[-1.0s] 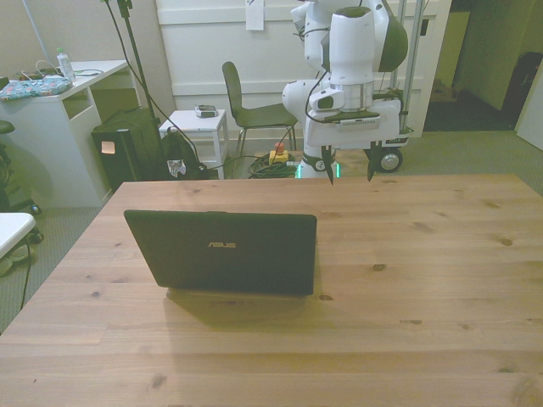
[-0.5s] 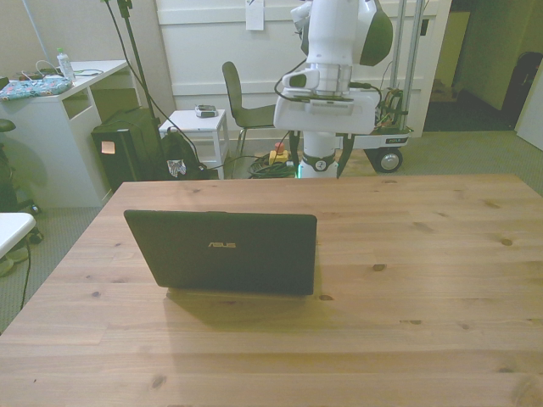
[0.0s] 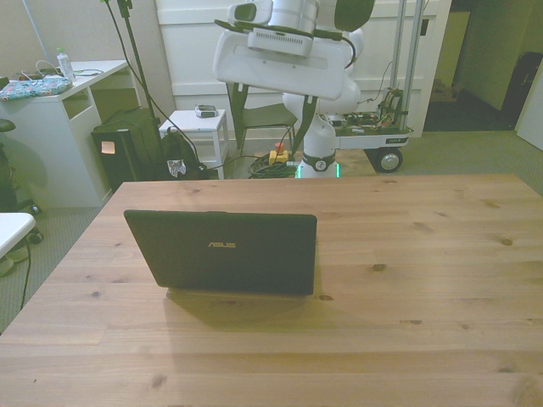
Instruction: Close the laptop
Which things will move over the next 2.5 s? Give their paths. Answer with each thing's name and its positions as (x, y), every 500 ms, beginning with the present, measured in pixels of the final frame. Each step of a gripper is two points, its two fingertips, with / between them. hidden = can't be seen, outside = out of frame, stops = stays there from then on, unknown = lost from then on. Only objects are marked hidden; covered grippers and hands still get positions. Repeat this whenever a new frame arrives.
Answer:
robot gripper: (239, 150)/(292, 156) (177, 168)/(236, 177) (188, 223)/(249, 227) (204, 228)/(245, 231) (220, 234)/(241, 235) (233, 238)/(238, 238)

